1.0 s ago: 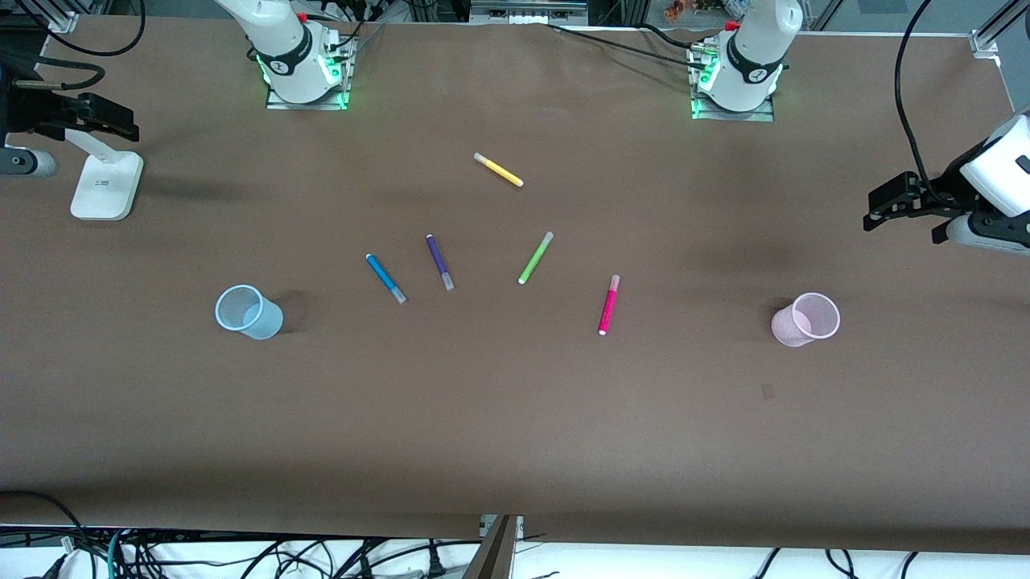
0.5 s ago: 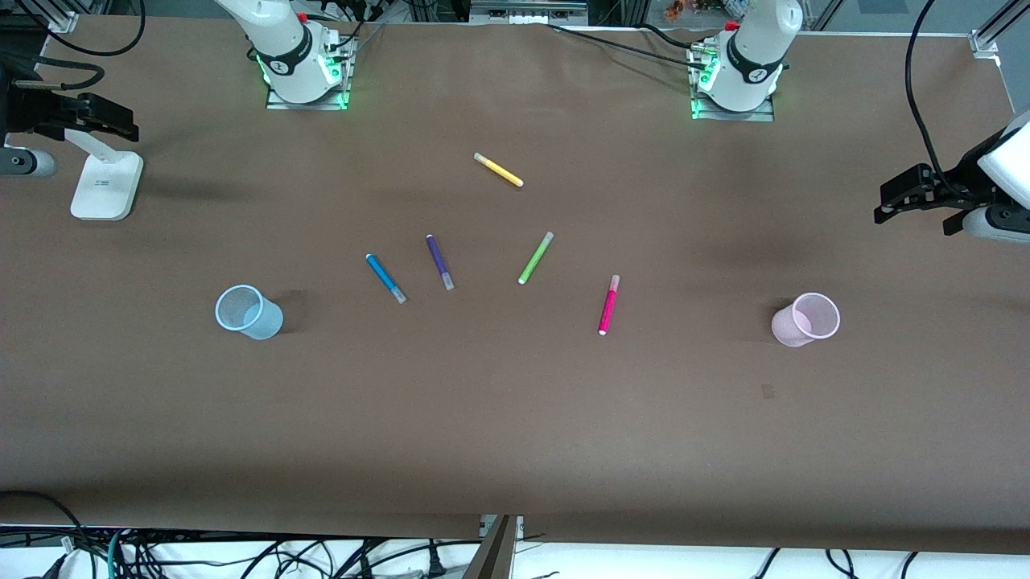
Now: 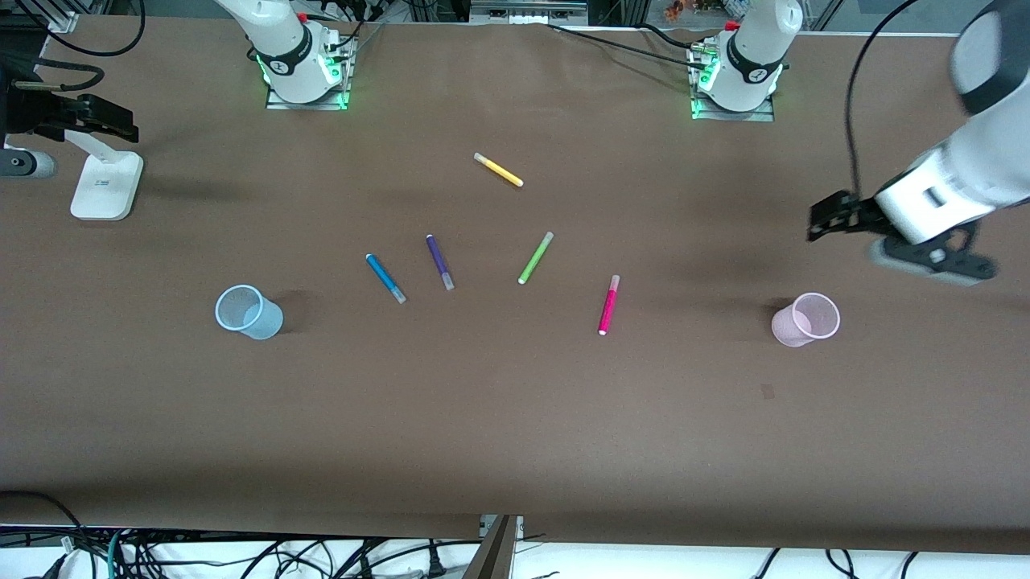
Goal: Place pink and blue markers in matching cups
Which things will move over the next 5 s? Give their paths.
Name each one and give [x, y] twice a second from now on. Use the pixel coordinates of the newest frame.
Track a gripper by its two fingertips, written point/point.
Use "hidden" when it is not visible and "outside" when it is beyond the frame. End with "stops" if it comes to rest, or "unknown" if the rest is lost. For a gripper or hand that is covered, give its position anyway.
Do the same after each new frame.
blue marker: [385, 278] [385, 278] [385, 278] [385, 278] [385, 278] hidden hidden hidden hidden [298, 306] [275, 312]
robot's left gripper: [806, 238]/[864, 253] [668, 284]/[715, 296] [614, 281]/[657, 290] [606, 289]/[631, 294] [607, 290]/[617, 292] [644, 291]/[652, 292] [762, 254]/[771, 258] [847, 255]/[855, 261] [869, 277]/[877, 284] [861, 287]/[868, 294] [838, 283]/[859, 305]
robot's right gripper: [65, 135]/[133, 136] [93, 170]/[157, 170] [182, 240]/[235, 234] [278, 282]/[325, 270] [340, 297]/[382, 282] [363, 297]/[403, 281] [372, 294]/[409, 278] [384, 290]/[399, 284] [386, 295]/[393, 292] [315, 314]/[322, 309] [280, 321]/[286, 314]

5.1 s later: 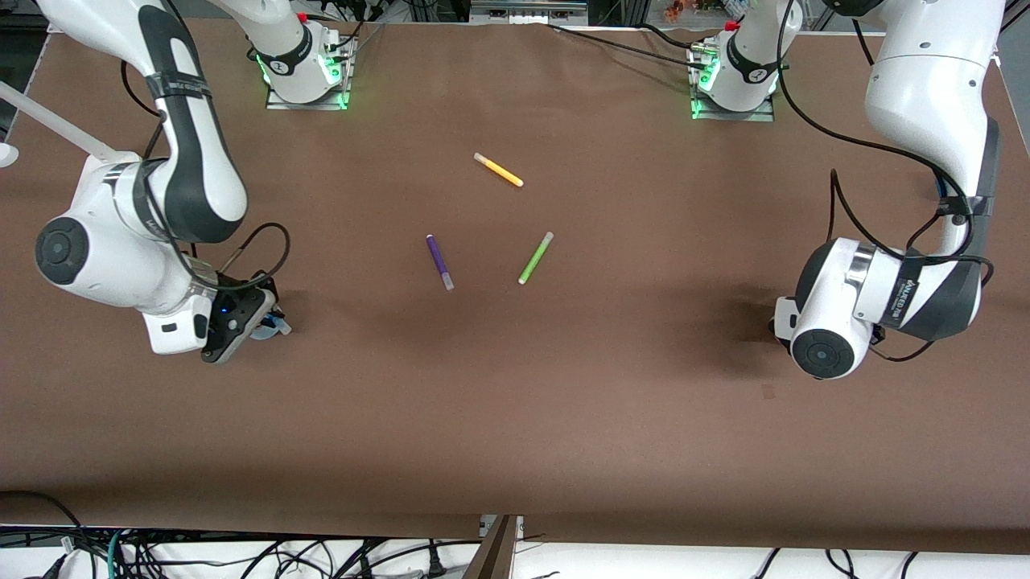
robot's left gripper: [837, 283]/[865, 312] [811, 277]/[863, 304] [791, 263]/[851, 277] [788, 239]/[849, 246] [830, 229]/[893, 236] [846, 229]/[909, 236] [851, 226]/[915, 236] [857, 222]/[920, 234] stops
robot's right gripper: [272, 323]/[278, 316] [246, 324]/[250, 316] [250, 324]/[253, 316] [254, 319]/[256, 311] [247, 316]/[250, 306] [230, 340]/[242, 297] [202, 340]/[223, 296] [192, 310]/[227, 279] [171, 265]/[223, 253] [129, 197]/[189, 195] [57, 154]/[122, 158]

